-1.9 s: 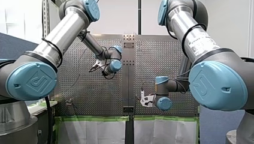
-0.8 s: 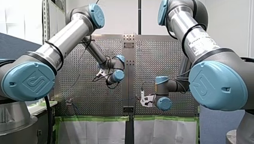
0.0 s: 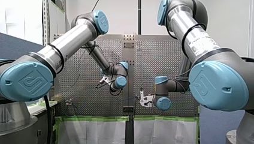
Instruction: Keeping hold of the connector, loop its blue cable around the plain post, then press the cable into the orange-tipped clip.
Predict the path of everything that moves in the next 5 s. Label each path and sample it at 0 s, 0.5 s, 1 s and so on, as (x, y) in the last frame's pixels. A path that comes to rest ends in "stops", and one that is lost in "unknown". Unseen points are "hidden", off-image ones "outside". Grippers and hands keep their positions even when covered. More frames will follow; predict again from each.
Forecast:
robot's left gripper: (113, 89) (116, 91) (113, 96) (114, 102) (119, 100) (123, 103) (125, 104) (123, 107) (123, 107) (123, 103) (121, 104)

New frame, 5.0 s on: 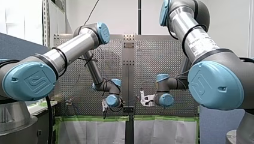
blue cable with connector: (112, 101) (113, 101) (113, 101) (114, 101) (115, 101) (116, 101) (116, 101) (117, 100) (117, 100) (117, 99) (117, 97)
robot's left gripper: (121, 104) (119, 106) (120, 104) (119, 107) (124, 104) (126, 101) (129, 99) (130, 101) (130, 98) (130, 94) (129, 91)
robot's right gripper: (150, 99) (154, 100) (155, 100) (157, 100) (159, 100) (166, 103) (166, 101) (166, 101) (166, 100) (166, 97) (164, 91)

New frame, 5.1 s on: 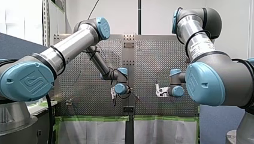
robot's left gripper: (129, 90) (128, 91) (127, 93) (130, 97) (134, 96) (135, 98) (136, 98) (135, 99) (133, 100) stops
robot's right gripper: (164, 91) (164, 91) (164, 92) (164, 92) (164, 92) (163, 92) (163, 92) (163, 92) (163, 92) (163, 93) (162, 97)

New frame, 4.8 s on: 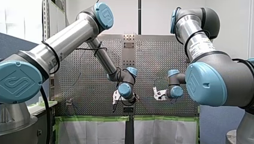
robot's left gripper: (133, 100) (133, 100) (132, 102) (128, 104) (126, 100) (125, 98) (124, 98) (128, 95) (125, 89) (124, 82) (123, 77)
robot's right gripper: (162, 96) (162, 99) (159, 101) (158, 104) (158, 98) stops

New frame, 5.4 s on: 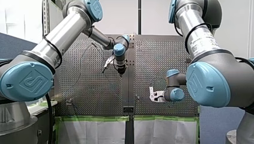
blue cable with connector: (117, 99) (117, 99) (117, 99) (117, 99) (117, 99) (117, 99) (117, 99) (117, 101) (117, 102) (117, 105) (117, 107)
robot's left gripper: (123, 73) (120, 80) (122, 84) (123, 85) (123, 86) (122, 93) (122, 97) (124, 107) (123, 111) (121, 116) (120, 121)

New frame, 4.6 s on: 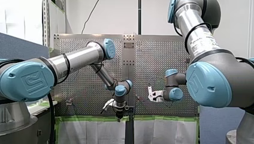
blue cable with connector: (117, 106) (117, 107) (116, 109) (116, 110) (116, 110) (116, 111) (116, 112) (116, 111) (117, 110) stops
robot's left gripper: (121, 118) (120, 121) (119, 125) (116, 127) (116, 130) (116, 130) (118, 132) (121, 135) (123, 121) (120, 120) (121, 116)

